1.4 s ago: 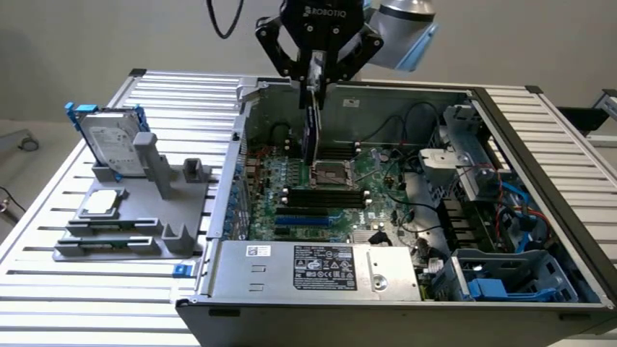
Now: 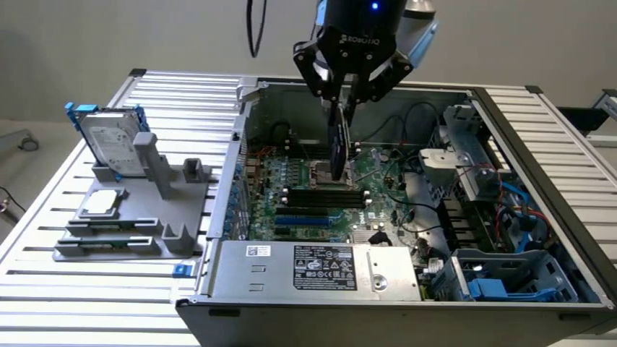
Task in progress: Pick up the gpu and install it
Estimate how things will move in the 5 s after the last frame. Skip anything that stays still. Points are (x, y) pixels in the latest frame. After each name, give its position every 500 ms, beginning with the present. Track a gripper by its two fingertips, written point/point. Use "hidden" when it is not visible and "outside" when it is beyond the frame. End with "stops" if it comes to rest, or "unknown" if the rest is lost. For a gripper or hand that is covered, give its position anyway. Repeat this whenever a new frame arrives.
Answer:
gripper: (344, 122)/(331, 121) (344, 123)/(332, 122) (344, 123)/(332, 122) (344, 123)/(332, 122) (344, 124)/(332, 123) (344, 125)/(332, 125) (344, 127)/(332, 127) (343, 128)/(332, 130) (343, 130)/(332, 132) stops

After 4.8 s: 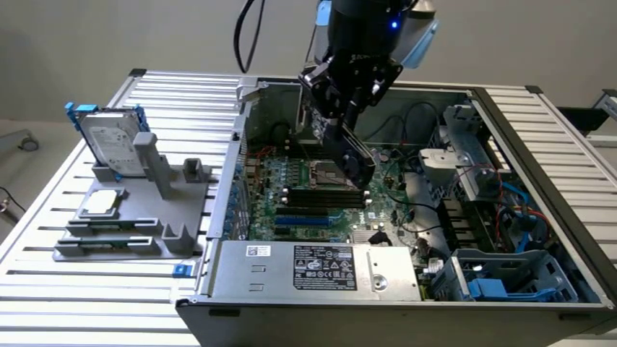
gripper: (343, 132)/(333, 135) (342, 133)/(333, 137) (342, 134)/(334, 139) (342, 135)/(335, 140) (342, 133)/(336, 139) (342, 134)/(336, 140) (341, 136)/(336, 143) (340, 138)/(336, 145) (339, 139)/(336, 147) stops

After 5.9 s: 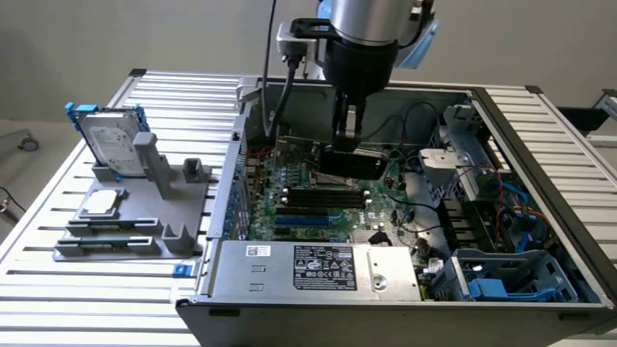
graphics card with black heatsink: (332, 158) (330, 165) (327, 171) (326, 176) (324, 178) (322, 180) (319, 183) (316, 186) (313, 189) stops
gripper: (336, 150)/(336, 159) (335, 157)/(335, 166) (332, 162)/(332, 171) (331, 166)/(331, 175) (329, 170)/(330, 179) (328, 170)/(329, 179) (322, 172)/(323, 181) (320, 176)/(321, 185) (317, 180)/(318, 189) (314, 183)/(315, 192) (313, 184)/(314, 193)

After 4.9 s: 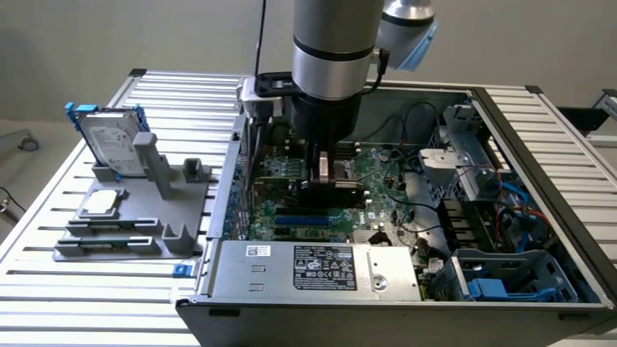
graphics card with black heatsink: (310, 192) (309, 193) (307, 195) (305, 197) (304, 197) (303, 198) stops
gripper: (313, 183)/(314, 192) (311, 185)/(312, 195) (311, 187)/(311, 196) (309, 188)/(310, 197) (308, 189)/(309, 198) (308, 189)/(309, 198) (308, 191)/(308, 200) (307, 193)/(308, 202) stops

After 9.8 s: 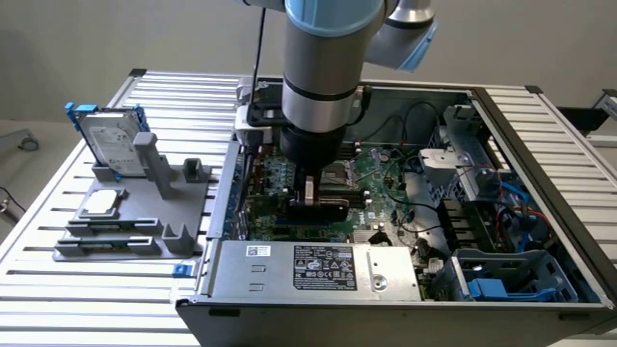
gripper: (301, 200)/(302, 209) (301, 201)/(302, 210) (302, 201)/(302, 210) (302, 202)/(302, 211) (302, 202)/(302, 211) (302, 201)/(302, 211) (301, 192)/(302, 209) (302, 186)/(303, 203) (303, 181)/(304, 198) (304, 183)/(304, 190) (304, 186)/(304, 187)

